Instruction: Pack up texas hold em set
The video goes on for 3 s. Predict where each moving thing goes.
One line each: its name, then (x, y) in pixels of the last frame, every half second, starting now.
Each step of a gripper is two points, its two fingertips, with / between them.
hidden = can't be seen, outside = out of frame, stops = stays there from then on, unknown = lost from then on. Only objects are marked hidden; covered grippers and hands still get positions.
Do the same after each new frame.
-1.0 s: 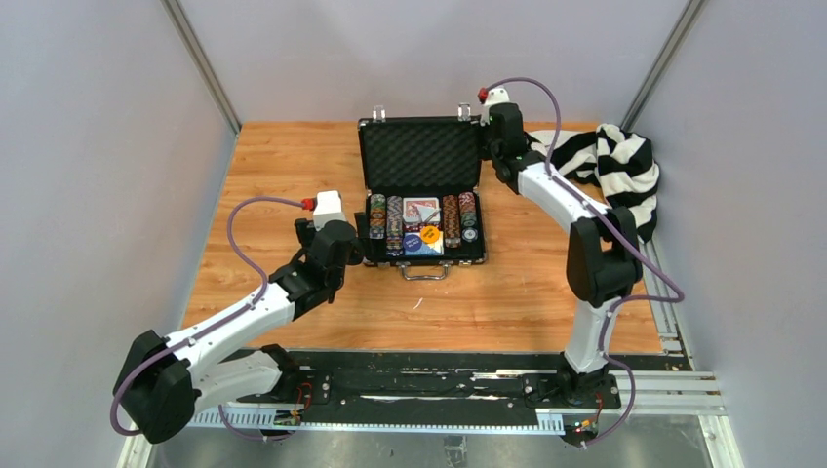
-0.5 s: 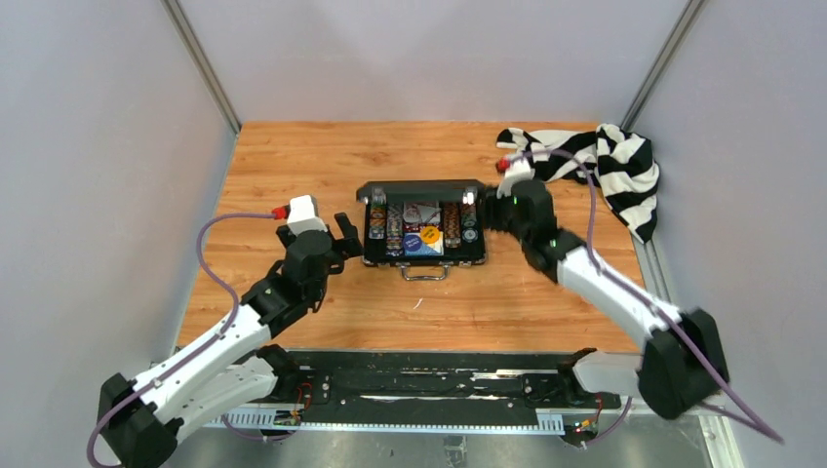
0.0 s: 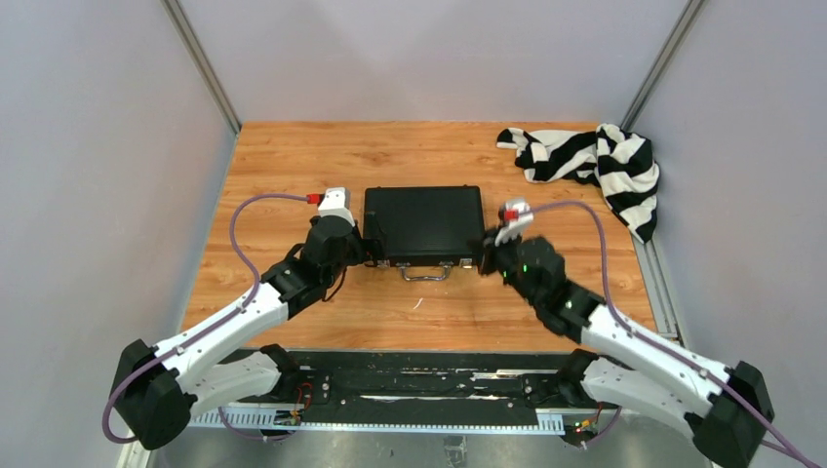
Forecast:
robot's left gripper: (350, 236)/(385, 234) (367, 240)/(395, 238) (397, 265)/(397, 265) (397, 274)/(397, 274) (365, 243)/(387, 238) (362, 253)/(388, 248) (360, 253)/(389, 248)
robot's right gripper: (467, 241)/(468, 241) (459, 228)/(459, 228) (457, 227)/(457, 227) (458, 229)/(458, 229) (458, 251)/(458, 251) (451, 267)/(451, 267) (469, 247)/(469, 247)

